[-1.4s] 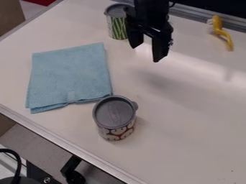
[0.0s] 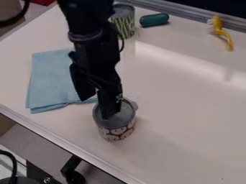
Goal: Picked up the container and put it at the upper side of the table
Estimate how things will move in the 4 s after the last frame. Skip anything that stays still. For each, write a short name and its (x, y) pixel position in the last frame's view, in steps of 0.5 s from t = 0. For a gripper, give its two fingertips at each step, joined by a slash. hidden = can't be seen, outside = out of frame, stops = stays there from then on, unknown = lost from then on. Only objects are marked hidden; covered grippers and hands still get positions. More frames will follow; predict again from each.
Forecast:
short mushroom-print can with gray lid: (115, 118) (115, 118) (119, 115) (131, 108) (146, 96) (170, 79) (187, 60) (194, 52) (196, 51)
black robot gripper: (85, 99)/(107, 118) (77, 117)/(102, 137) (79, 124)/(106, 144) (97, 116)/(124, 133) (118, 105)/(147, 119) (145, 88)/(176, 98) (166, 71)/(197, 78) (170, 64)/(200, 71) (153, 69)/(184, 78)

